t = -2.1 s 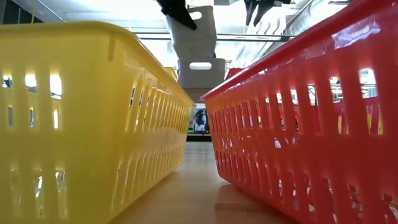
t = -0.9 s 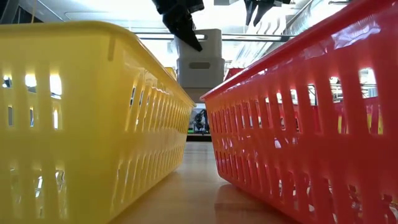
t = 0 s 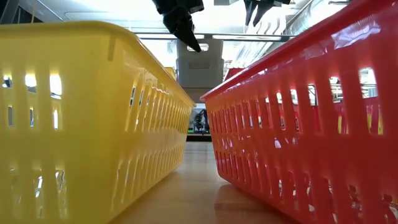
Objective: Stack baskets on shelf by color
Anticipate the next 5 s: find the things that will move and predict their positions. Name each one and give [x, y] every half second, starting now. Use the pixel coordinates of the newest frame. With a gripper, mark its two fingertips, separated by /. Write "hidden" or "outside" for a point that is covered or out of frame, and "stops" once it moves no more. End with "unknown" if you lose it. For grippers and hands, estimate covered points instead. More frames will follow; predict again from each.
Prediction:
grey plastic bin: [200, 59] [200, 68] [200, 70] [200, 70] [200, 70] [204, 61] [203, 59] [203, 60] [203, 60] [203, 64] [204, 70]
left gripper: [199, 52]/[201, 50] [200, 50]/[203, 48] [202, 51]/[204, 48] [203, 59]/[205, 57] [203, 58]/[205, 56] [207, 47]/[209, 45] [206, 46]/[208, 44] [206, 47]/[209, 44] [206, 47]/[209, 44] [206, 47]/[208, 44] [206, 42]/[209, 40]

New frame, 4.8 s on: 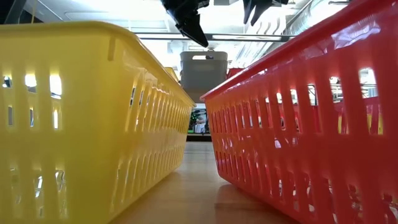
red plastic basket: [314, 121] [314, 121] [314, 121] [314, 121] [314, 121] [314, 121] [314, 121] [314, 121] [316, 120] [340, 95] [285, 30]
left gripper: [206, 47]/[208, 45] [200, 34]/[203, 31] [175, 23]/[178, 21] [150, 13]/[153, 11] outside outside outside outside outside outside outside

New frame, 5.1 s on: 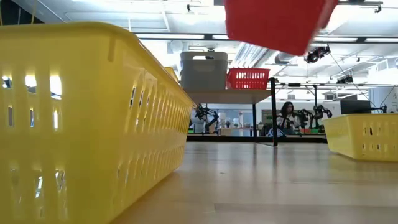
red plastic basket: [278, 21] [245, 12] [238, 21] [244, 38] [249, 56] [249, 57] [248, 60] [249, 64] [249, 68] [248, 72] [248, 76]
left gripper: outside outside outside outside [126, 5]/[129, 3] [127, 7]/[130, 5] [128, 6]/[131, 4] [128, 6]/[131, 4] [126, 10]/[129, 5] [123, 14]/[127, 6] [120, 19]/[124, 7]
right gripper: outside outside outside outside [252, 54]/[254, 53] [251, 56]/[253, 54] [251, 59]/[253, 58] [252, 63]/[254, 62] [247, 54]/[250, 54] [242, 42]/[245, 44] [236, 29]/[240, 33]

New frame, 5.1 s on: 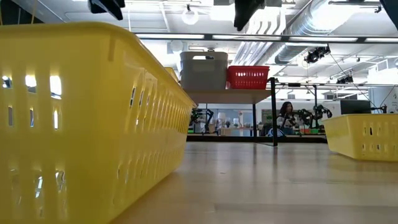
yellow plastic basket: [87, 121] [87, 121] [87, 121] [87, 121] [86, 122] [85, 124] [81, 128] [84, 124] [96, 67] [114, 42] [134, 27]
left gripper: [119, 20]/[124, 7] [106, 26]/[116, 16] [101, 38]/[116, 25] [72, 75]/[98, 62] [62, 108]/[83, 99] [63, 115]/[73, 111] [69, 115]/[73, 112] [88, 105]/[91, 102] [92, 48]/[96, 45] [109, 22]/[112, 20] [129, 7]/[132, 6]
right gripper: [235, 27]/[239, 31] [235, 19]/[238, 21] stops

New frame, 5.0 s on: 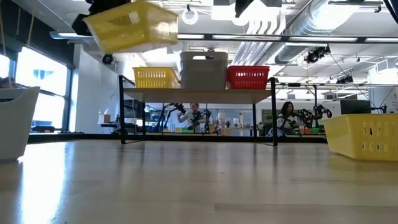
yellow plastic basket: [134, 27] [151, 30] [152, 40] [156, 46] [157, 51] [155, 60] [155, 72] [154, 76] stops
left gripper: [129, 7]/[132, 6] [139, 22]/[141, 20] [143, 33]/[146, 31] [143, 39]/[146, 37] [141, 44]/[144, 42] [140, 53]/[143, 51] [140, 62]/[146, 62] [141, 64]/[149, 64] [149, 53]/[154, 50] [151, 42]/[155, 38] [151, 32]/[155, 28]
right gripper: [235, 16]/[238, 18] [234, 19]/[238, 24] [235, 29]/[240, 33] [237, 36]/[241, 39] [237, 39]/[241, 41] [236, 39]/[240, 41] [236, 39]/[240, 41] [236, 39]/[240, 41] [236, 33]/[240, 36] outside outside

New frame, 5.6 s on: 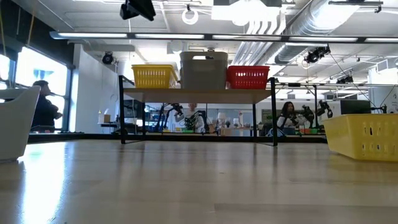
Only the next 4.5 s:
red plastic basket: hidden hidden hidden hidden hidden hidden [277, 36] [246, 27] [248, 19] [252, 34]
left gripper: [152, 21]/[155, 15] outside outside outside outside outside [150, 22]/[155, 17] [144, 30]/[149, 26] [143, 33]/[147, 29] [142, 33]/[147, 29]

